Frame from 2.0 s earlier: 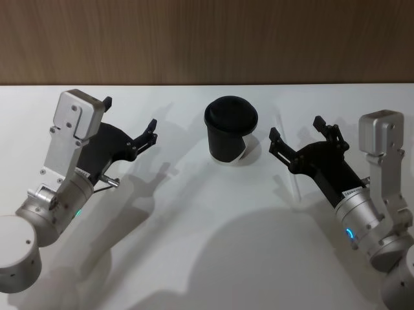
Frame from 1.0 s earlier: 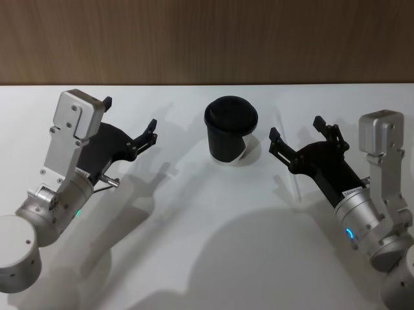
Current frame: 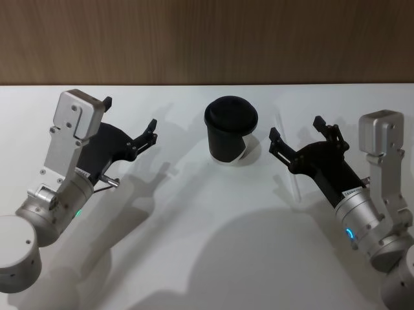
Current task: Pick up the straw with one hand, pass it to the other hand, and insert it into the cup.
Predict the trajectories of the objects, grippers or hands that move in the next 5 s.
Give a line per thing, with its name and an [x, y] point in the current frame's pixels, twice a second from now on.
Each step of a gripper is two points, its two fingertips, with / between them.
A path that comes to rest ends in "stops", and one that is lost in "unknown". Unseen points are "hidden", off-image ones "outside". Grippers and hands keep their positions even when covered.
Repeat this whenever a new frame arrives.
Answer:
robot's right gripper: [274, 131]/[317, 119] [274, 131]/[317, 119] [274, 131]/[317, 119] [273, 140]/[314, 128] [271, 152]/[312, 139] [272, 161]/[312, 148] [273, 171]/[312, 158] [276, 173]/[315, 160] [276, 176]/[314, 164] [275, 177]/[312, 165] [273, 179]/[311, 166]

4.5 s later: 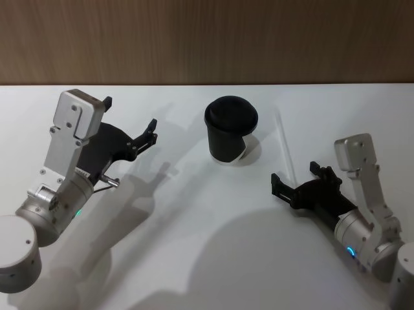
white straw: [287, 154] [287, 154] [287, 154] [283, 155] [279, 154] [282, 145] [283, 129] [282, 104] [278, 82] [266, 74] [257, 71]
robot's right gripper: [275, 177]/[312, 165] [273, 179]/[311, 166] [278, 177]/[305, 168] [287, 175]/[297, 171] [292, 174]/[294, 174] [294, 171]/[296, 170] [303, 149]/[305, 148] [308, 123]/[309, 122] [304, 109]/[306, 108] [295, 104]/[296, 102] [285, 102]/[287, 100]

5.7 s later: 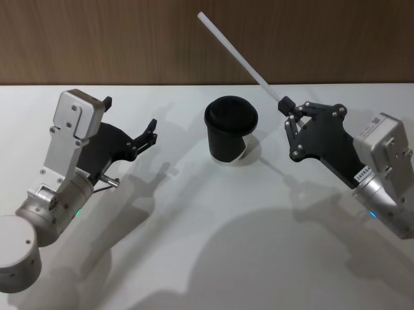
robot's left gripper: [110, 99]/[153, 121] [110, 99]/[153, 122] [115, 97]/[158, 120] [133, 86]/[174, 106] [152, 74]/[191, 88] [166, 69]/[203, 80] [177, 67]/[211, 74] [188, 61]/[219, 64] [201, 59]/[231, 60] [213, 53]/[243, 54] [223, 53]/[251, 50]

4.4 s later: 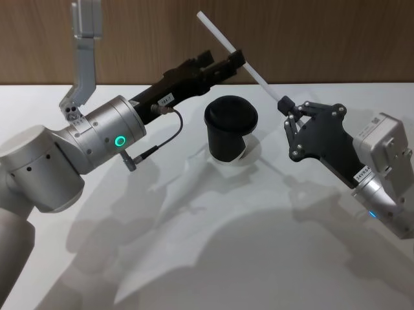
white straw: [251, 70] [251, 70] [251, 70] [251, 70] [251, 70] [250, 69] [248, 69] [246, 70] [246, 70] [237, 65] [229, 50]
robot's left gripper: [211, 55]/[241, 56] [221, 52]/[250, 50] [228, 53]/[256, 48] [232, 50]/[260, 44] [239, 47]/[255, 43] [243, 47]/[247, 46] [243, 47]/[245, 47] [243, 47]/[244, 47] [243, 47]/[244, 47] [234, 41]/[235, 41] [226, 25]/[228, 25]
robot's right gripper: [282, 101]/[283, 100] [282, 101]/[283, 100] [282, 101]/[283, 100] [282, 101]/[283, 100] [282, 101]/[283, 100] [282, 101]/[283, 100] [282, 101]/[283, 100] [274, 104]/[286, 93] [263, 113]/[296, 82] [260, 118]/[301, 79] [260, 118]/[301, 79]

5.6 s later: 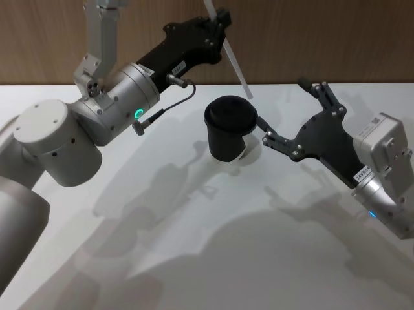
white straw: [223, 38] [224, 34] [226, 36] [227, 37] [229, 42] [231, 46] [232, 51] [233, 55] [239, 78] [243, 92] [243, 92]
robot's left gripper: [224, 13]/[226, 14] [226, 10]/[228, 11] [229, 14]/[231, 16] [232, 17]/[234, 18] [235, 20]/[237, 21] [236, 24]/[238, 25] [237, 28]/[239, 29] [239, 32]/[241, 33] [237, 28]/[250, 37] [229, 23]/[260, 43] [213, 29]/[251, 55]
robot's right gripper: [260, 118]/[301, 79] [260, 118]/[301, 79] [260, 118]/[301, 79] [260, 118]/[301, 79] [260, 118]/[301, 79] [260, 118]/[301, 79] [260, 118]/[301, 79] [260, 118]/[301, 79] [260, 118]/[301, 79] [260, 118]/[301, 79] [262, 95]/[307, 58]

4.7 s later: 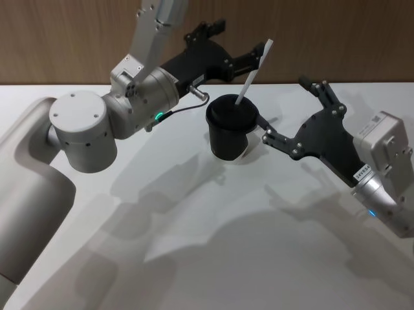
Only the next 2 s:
robot's left gripper: [225, 23]/[261, 46] [207, 34]/[244, 59] [202, 40]/[240, 66] stops
robot's right gripper: [260, 116]/[301, 78] [263, 75]/[312, 40] [256, 45]/[308, 15] [240, 38]/[291, 11] [233, 37]/[283, 10]

